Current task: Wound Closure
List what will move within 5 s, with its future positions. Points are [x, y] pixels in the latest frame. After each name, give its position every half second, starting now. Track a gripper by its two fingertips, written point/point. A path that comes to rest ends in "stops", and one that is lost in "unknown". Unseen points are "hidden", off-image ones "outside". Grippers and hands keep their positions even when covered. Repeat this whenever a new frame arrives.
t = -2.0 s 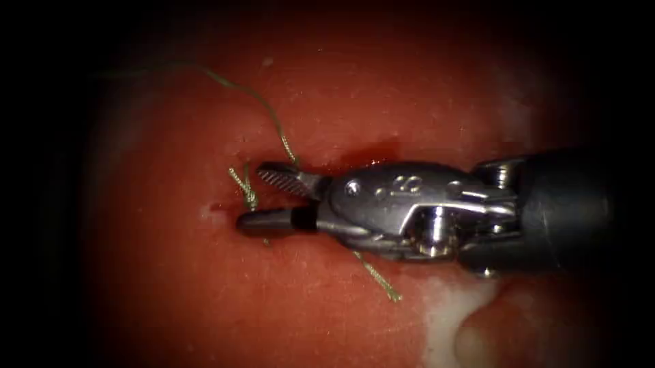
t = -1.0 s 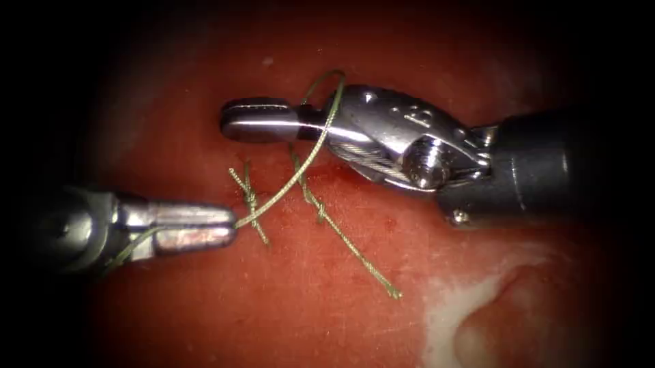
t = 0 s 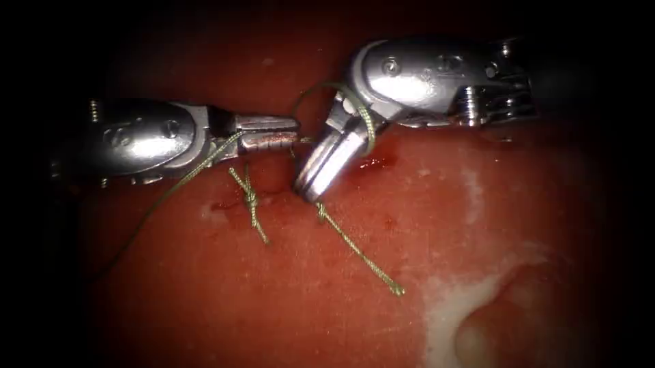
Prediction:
green suture thread: [297, 143] [307, 164] [307, 179] [305, 192] [305, 206] [297, 234] [293, 255] [302, 249] [312, 230] [299, 223] [309, 235]
short green suture tail: [372, 267] [374, 267] [368, 270] [350, 277] [340, 276] [325, 193] [309, 155] [305, 134] [300, 117] [277, 111] [288, 127]
left gripper: [298, 125]/[298, 139] [290, 135]/[290, 149] [255, 155]/[255, 169] [229, 173]/[230, 187] [214, 249]/[214, 262] outside outside outside outside outside outside
right gripper: [297, 191]/[309, 199] [351, 250]/[407, 259] [343, 259]/[398, 266] [343, 267]/[361, 270] [336, 266]/[347, 268] [320, 198]/[331, 202] [300, 168]/[309, 172] [304, 138]/[308, 147] [312, 118]/[311, 131] [289, 115]/[288, 126] [302, 128]/[301, 139]

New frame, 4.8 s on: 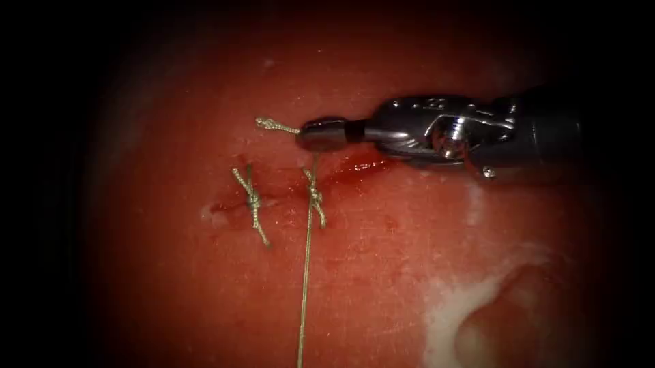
green suture thread: [309, 235] [309, 235] [292, 230] [269, 219] [246, 204] [202, 203] [170, 226] [229, 234] [234, 218] [243, 196] [264, 173]
short green suture tail: [287, 128] [291, 126] [315, 121] [337, 118] [336, 120] hidden [344, 110] hidden [345, 110] stops
left gripper: outside outside outside outside outside outside outside [192, 145]/[190, 172] [220, 91]/[218, 117] [244, 69]/[243, 93] [262, 79]/[261, 97]
right gripper: [301, 129]/[300, 140] [303, 127]/[302, 139] [351, 78]/[344, 105] [383, 35]/[368, 84] [276, 56]/[258, 119] [143, 118]/[133, 178] [170, 193]/[176, 242] [196, 142]/[204, 203] [183, 148]/[187, 222] [169, 166]/[170, 247] [162, 181]/[161, 266]

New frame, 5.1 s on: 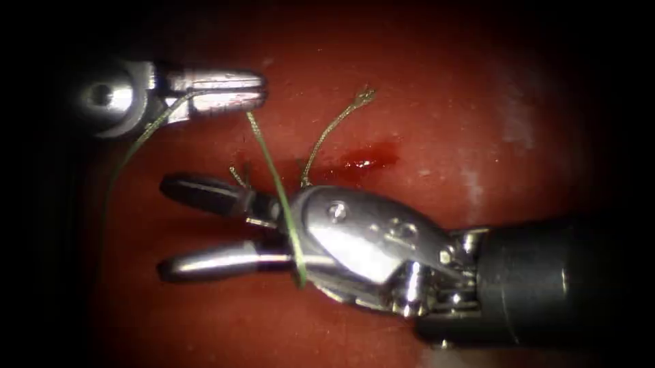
green suture thread: [268, 169] [307, 169] [312, 189] [302, 182] [300, 178] [290, 157] [282, 114] [278, 101] [284, 111] [289, 118] [287, 128]
short green suture tail: [342, 113] [348, 113] [348, 114] [348, 115] [348, 115] [341, 115] [322, 148] [316, 195] [326, 221] [334, 233] [339, 243]
left gripper: [266, 81]/[265, 98] [275, 130]/[274, 145] [305, 168]/[304, 182] [316, 165]/[316, 180] [322, 151]/[322, 166] [287, 104]/[286, 118] outside outside outside outside outside
right gripper: [161, 184]/[159, 270] [279, 102]/[266, 164] [306, 117]/[292, 152] [364, 114]/[348, 132] [356, 109]/[336, 120] [320, 102]/[310, 111] [289, 134]/[282, 144] [287, 184]/[280, 195] [300, 211]/[294, 221] [312, 220]/[301, 242] [321, 222]/[301, 271]

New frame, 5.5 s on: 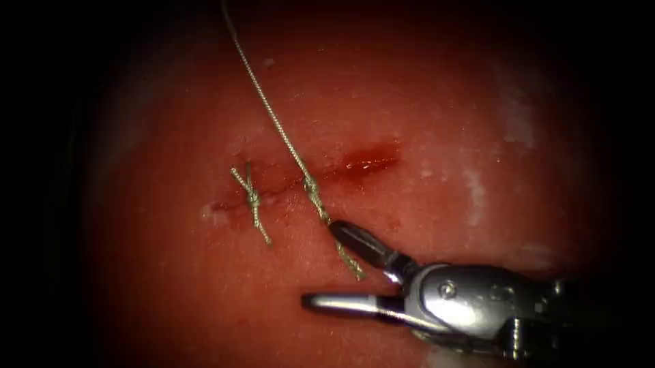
green suture thread: [285, 138] [293, 141] [294, 141] [281, 130] [269, 120] [322, 68] [329, 68] [298, 60] [235, 63] [182, 72] [246, 107]
right gripper: [331, 225]/[302, 301] [322, 149]/[292, 223] [288, 108]/[253, 169] [262, 112]/[241, 150] [237, 116]/[230, 131] [460, 91]/[442, 145] outside outside outside outside outside

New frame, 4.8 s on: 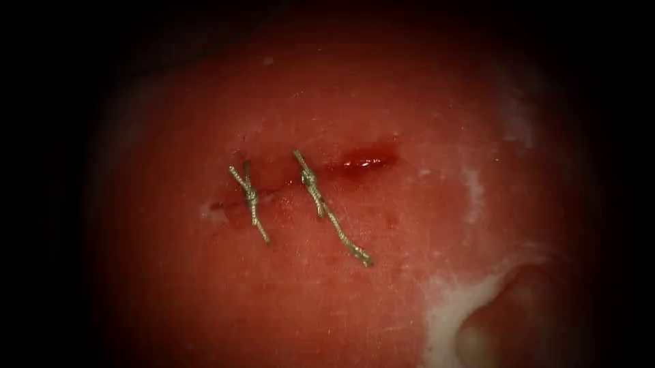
green suture thread: [194, 56] [322, 184] [320, 181] [321, 184] [350, 211] [395, 254] [441, 296] [450, 306] [450, 309] [443, 312] [418, 325]
short green suture tail: [347, 243] [347, 243] [347, 243] [347, 243] [347, 243] [347, 243] [347, 243] [350, 243] [354, 242] [324, 239] [281, 204]
left gripper: outside [517, 0]/[507, 22] [344, 39]/[349, 100] [310, 94]/[306, 156] [342, 151]/[332, 209] [358, 188]/[350, 238] [374, 226]/[369, 267] [382, 237]/[378, 269] [386, 244]/[384, 266] [349, 241]/[348, 255] [299, 195]/[298, 209]
right gripper: outside outside [578, 138]/[550, 211] [563, 141]/[536, 216] outside outside outside outside [491, 0]/[464, 44] [438, 43]/[422, 112] [339, 129]/[343, 213]

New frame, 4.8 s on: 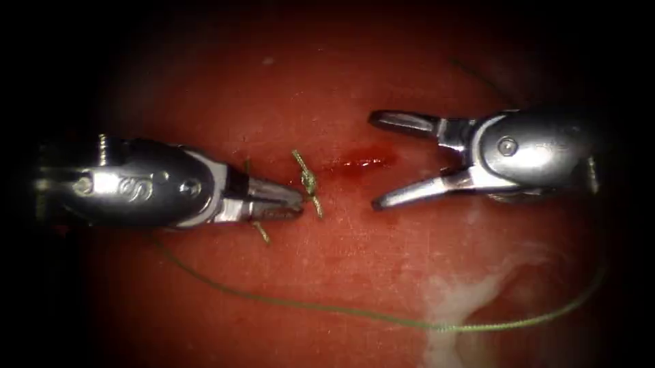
green suture thread: [420, 324] [415, 328] [414, 329] [414, 329] [414, 329] [408, 328] [394, 326] [386, 318] [384, 316] [384, 316] [391, 310]
short green suture tail: [285, 208] [274, 198] [272, 196] [272, 196] [265, 195] [161, 178] [55, 232] [84, 232] [93, 231] hidden hidden
left gripper: [303, 197]/[302, 212] [292, 189]/[289, 205] [292, 188]/[289, 205] [295, 189]/[292, 206] [289, 188]/[286, 204] [185, 171]/[183, 185] [74, 227]/[73, 240] [61, 224]/[73, 250] [43, 224]/[55, 262] [138, 226]/[137, 278] [199, 240]/[195, 267]
right gripper: [369, 119]/[372, 204] [278, 149]/[283, 229] [258, 165]/[261, 220] [249, 179]/[250, 205] [255, 177]/[255, 204] [318, 148]/[326, 228] [371, 122]/[377, 202] [389, 116]/[394, 195] [402, 112]/[406, 191] [428, 102]/[432, 182] [432, 98]/[436, 179]

